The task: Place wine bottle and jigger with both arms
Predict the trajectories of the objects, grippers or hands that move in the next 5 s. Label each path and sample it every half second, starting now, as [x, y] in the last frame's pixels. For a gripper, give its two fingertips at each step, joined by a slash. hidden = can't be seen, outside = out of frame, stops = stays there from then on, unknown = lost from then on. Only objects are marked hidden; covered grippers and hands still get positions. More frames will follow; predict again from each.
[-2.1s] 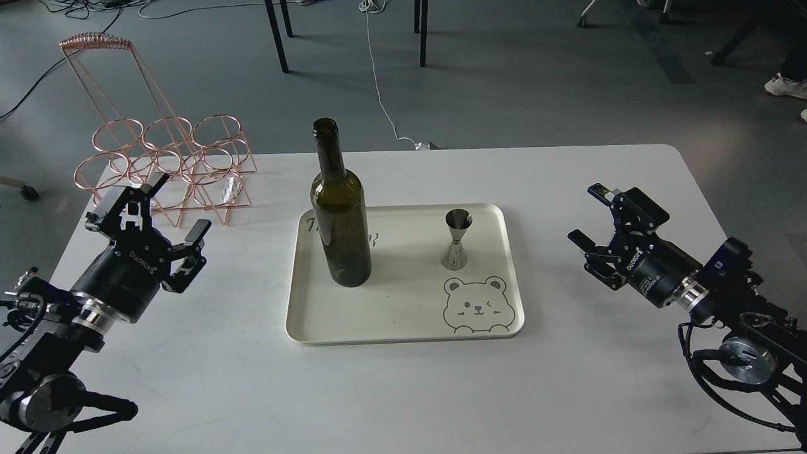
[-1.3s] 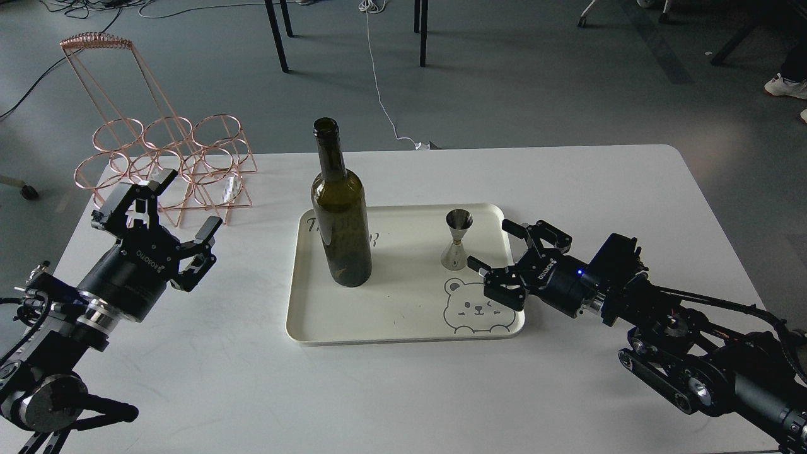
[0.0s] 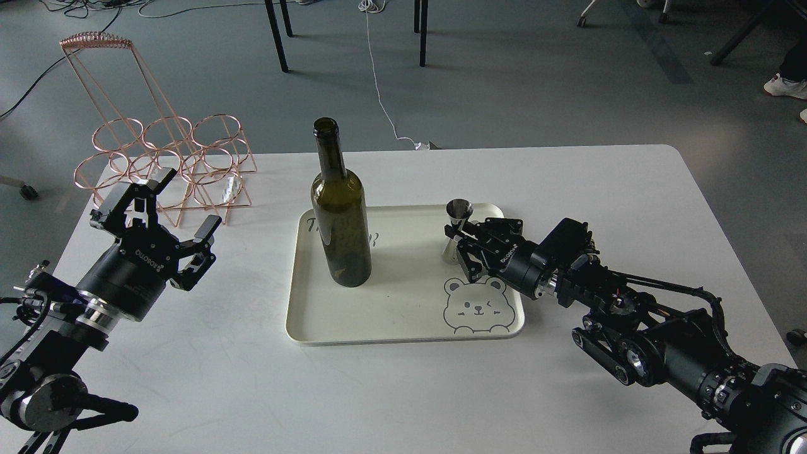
steel jigger: [456, 231] [512, 194] [602, 219] [617, 235] [624, 237] stops
robot's left gripper: [170, 171]/[214, 214] [165, 168]/[211, 211] [168, 168]/[213, 211] [169, 168]/[214, 211] [182, 172]/[228, 214] [182, 171]/[228, 214] [165, 143]/[213, 187] [246, 176]/[234, 181] [322, 180]/[286, 143] [354, 174]/[318, 136] [366, 159]/[349, 143]
robot's right gripper: [446, 229]/[452, 224] [515, 180]/[521, 176] [597, 224]/[604, 221] [601, 235]/[628, 227] [627, 235]/[670, 222] [657, 280]/[695, 272] [665, 106]/[650, 151] [573, 124]/[542, 171] stops

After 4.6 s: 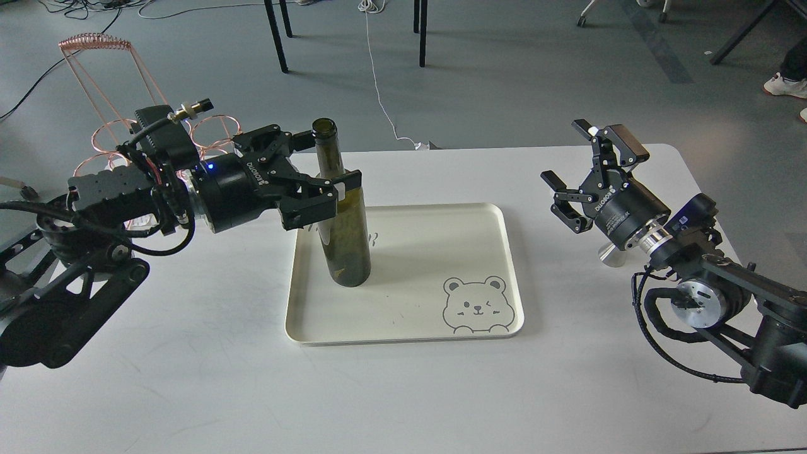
dark green wine bottle: [339, 212] [339, 212] [286, 163] [214, 96] [174, 63] [171, 73] [173, 81] [178, 86] [177, 90] [181, 100] [186, 114]
robot's left gripper: [362, 174]/[327, 138] [363, 156]/[353, 146] [357, 138]/[354, 134] outside outside outside outside outside outside outside [175, 21]/[165, 19]

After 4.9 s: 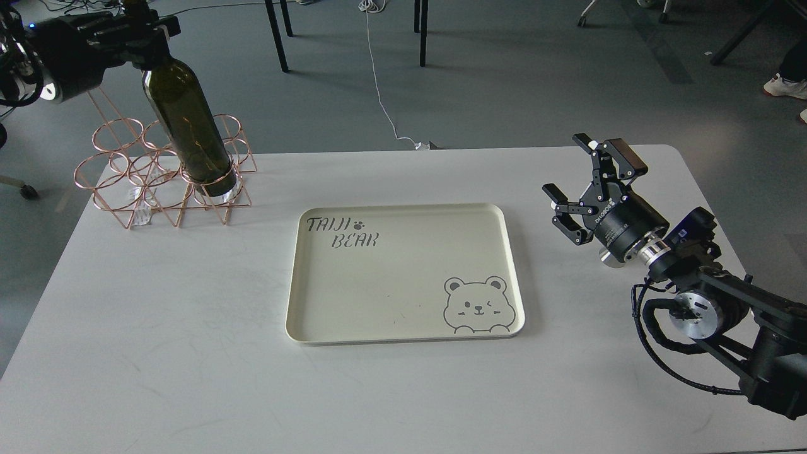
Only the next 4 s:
dark green wine bottle: [184, 111] [193, 126] [198, 138] [200, 140] [200, 142] [197, 144] stops
robot's left gripper: [172, 18]/[162, 15] [184, 43]/[172, 41] [190, 60]/[171, 57] [201, 65]/[163, 58] [192, 63]/[179, 60] [200, 66]/[161, 58] outside outside [257, 99]/[285, 143]
robot's right gripper: [578, 137]/[548, 183] [577, 138]/[548, 184] [576, 141]/[547, 187] [576, 143]/[547, 189] [577, 143]/[548, 188] [576, 143]/[547, 189] [579, 140]/[549, 186] [568, 147]/[538, 192] [573, 159]/[543, 203]

